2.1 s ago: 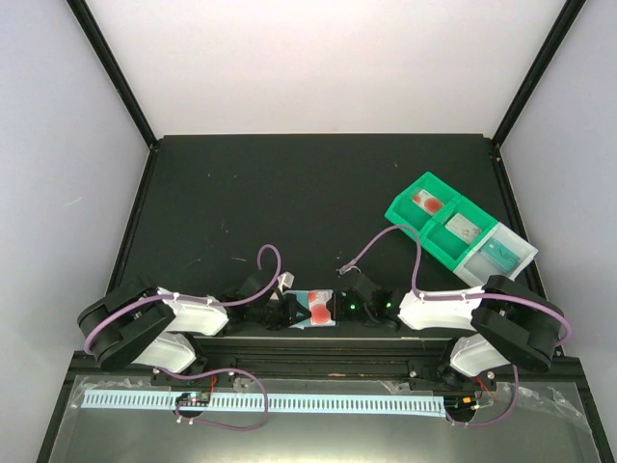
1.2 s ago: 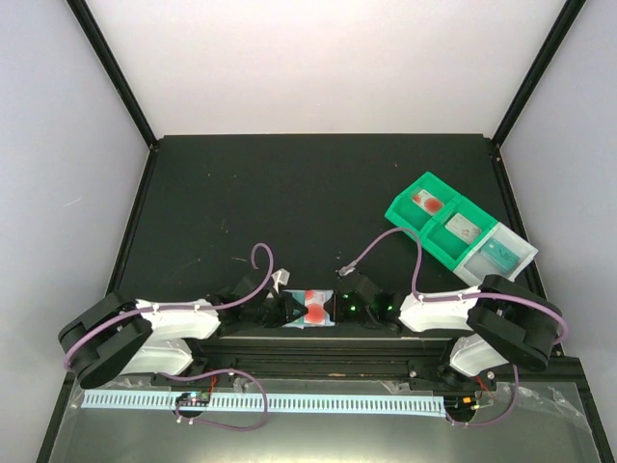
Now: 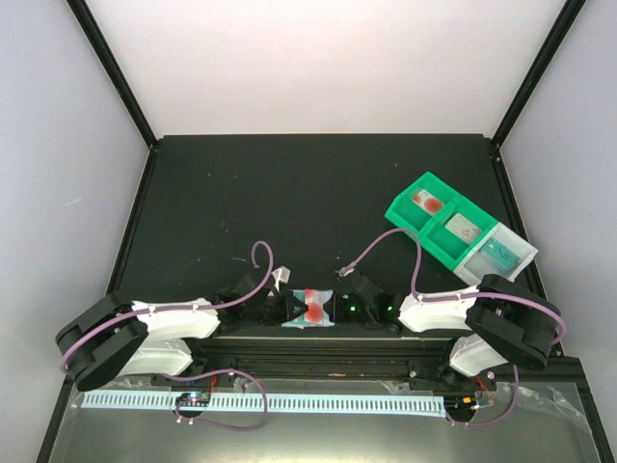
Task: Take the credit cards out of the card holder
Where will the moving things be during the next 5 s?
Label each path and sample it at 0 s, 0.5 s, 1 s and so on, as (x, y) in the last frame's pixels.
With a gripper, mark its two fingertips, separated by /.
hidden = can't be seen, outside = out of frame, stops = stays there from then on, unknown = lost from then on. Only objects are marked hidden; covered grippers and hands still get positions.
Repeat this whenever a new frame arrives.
red and white card: (314, 306) (302, 303) (297, 301) (301, 305) (305, 306) (301, 287) (298, 274) (303, 287) (300, 312) (301, 310) (297, 287)
left gripper: (308, 307)/(308, 310) (297, 305)/(297, 308) (291, 303)/(291, 306) (293, 307)/(293, 309) (297, 308)/(297, 310) (293, 291)/(293, 294) (290, 280)/(290, 283) (284, 283)/(284, 287) (292, 303)/(292, 306) (294, 301)/(294, 304) (288, 281)/(288, 284)
right gripper: (322, 305)/(322, 308) (324, 305)/(324, 308) (328, 284)/(332, 306) (329, 292)/(332, 305) (329, 289)/(324, 300) (316, 286)/(316, 293) (297, 282)/(298, 286) (309, 295)/(309, 298) (309, 318)/(310, 321) (308, 314)/(309, 317) (303, 290)/(303, 293)

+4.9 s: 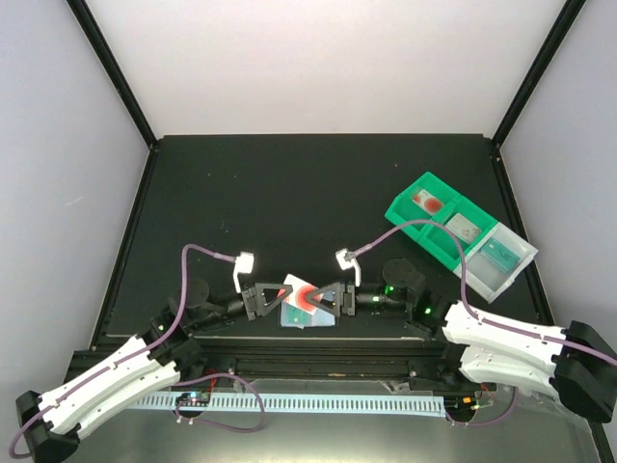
red and white card: (301, 294) (290, 273) (288, 270) (316, 254) (367, 217) (412, 211) (426, 196) (427, 200) stops
left gripper: (292, 287)/(292, 290) (279, 269)/(280, 272) (276, 267)/(277, 270) (283, 272)/(283, 275) (287, 280)/(286, 286) (287, 284)/(284, 292) (286, 287)/(283, 295) stops
right gripper: (306, 295)/(306, 298) (298, 280)/(299, 284) (301, 279)/(301, 283) (328, 265)/(327, 268) (373, 230)/(372, 233) (414, 220)/(412, 224) (423, 199)/(422, 203) (422, 197)/(421, 200) (422, 196)/(421, 199) (423, 195)/(422, 198) (426, 191)/(425, 197)

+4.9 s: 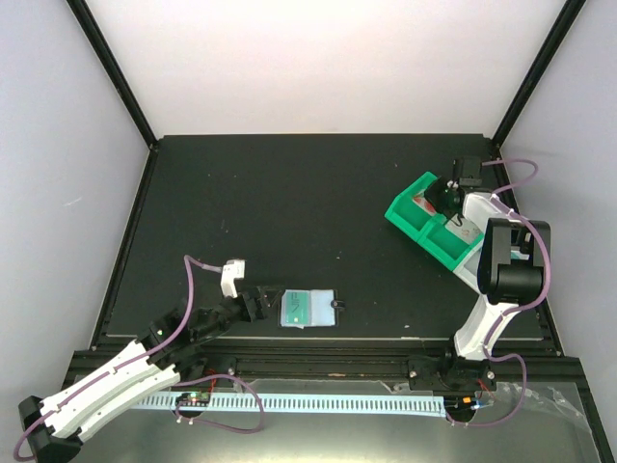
left gripper: (284, 287)/(281, 297) (284, 289)/(281, 299) (283, 297)/(280, 306) (289, 304)/(287, 309) (289, 307)/(287, 311) (287, 313)/(286, 316) stops
right gripper: (425, 192)/(424, 197) (429, 186)/(428, 195) (434, 182)/(432, 190) (408, 207)/(408, 217) (370, 248)/(372, 259) (337, 280)/(339, 297) (310, 298)/(311, 305) (303, 303)/(303, 307) stops

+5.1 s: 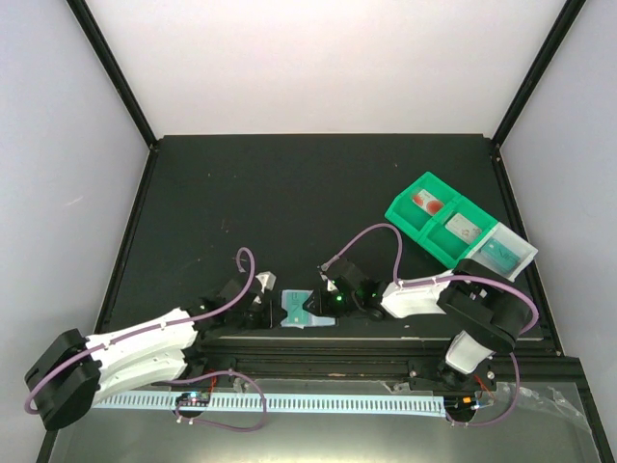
teal VIP card: (298, 308) (298, 308) (298, 308) (298, 308) (300, 307) (303, 306) (309, 303) (319, 295) (317, 288) (312, 282) (306, 278)
left gripper: (287, 313)/(286, 315) (286, 316)/(285, 319) (286, 316)/(285, 319) (286, 316)/(285, 319) (285, 316)/(284, 319) (285, 316)/(284, 319) (285, 316)/(284, 319) (286, 316)/(285, 319) (294, 303)/(294, 307) (295, 295)/(295, 299) (296, 289)/(296, 292)
right gripper: (303, 305)/(303, 309) (302, 305)/(302, 308) (304, 305)/(304, 308) (305, 306)/(305, 309) (308, 305)/(308, 308) (307, 304)/(307, 307) (314, 301)/(314, 304) (324, 293)/(324, 296) (324, 286)/(324, 289) (320, 282)/(320, 284) (316, 278)/(316, 282)

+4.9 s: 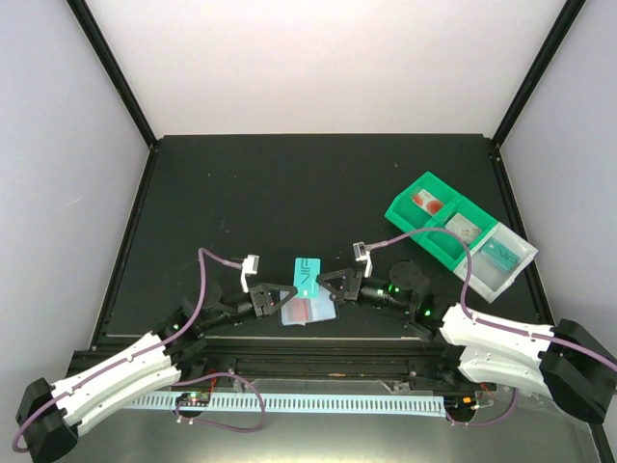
teal VIP card: (307, 278) (304, 292) (311, 317) (314, 325) (317, 308) (358, 265) (426, 237) (476, 246) (497, 255) stops
left gripper: (296, 288)/(296, 292) (293, 301)/(293, 304) (296, 323)/(296, 326) (298, 329)/(298, 332) (287, 304)/(298, 317) (280, 291)/(295, 307) (280, 290)/(294, 306) (279, 291)/(293, 307) (280, 292)/(293, 306) (283, 293)/(293, 303) (290, 294)/(295, 300)
right gripper: (316, 278)/(316, 281) (324, 274)/(328, 281) (324, 287)/(319, 297) (319, 307)/(318, 311) (323, 295)/(323, 298) (365, 257)/(365, 260) (427, 240)/(425, 243) (473, 238)/(471, 241) (489, 238)/(487, 240) (486, 236)/(484, 239) (488, 233)/(487, 236)

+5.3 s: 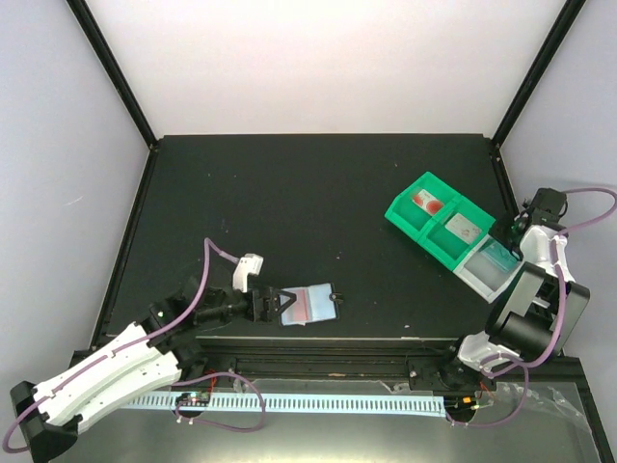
right gripper: (490, 231)/(489, 234) (492, 229)/(491, 234) (495, 227)/(493, 235) (498, 226)/(496, 235) (492, 224)/(491, 233) (457, 227)/(458, 236) (381, 246)/(386, 259) (344, 269)/(347, 289) (333, 283)/(334, 299) (330, 288)/(330, 302) (330, 289)/(329, 303)

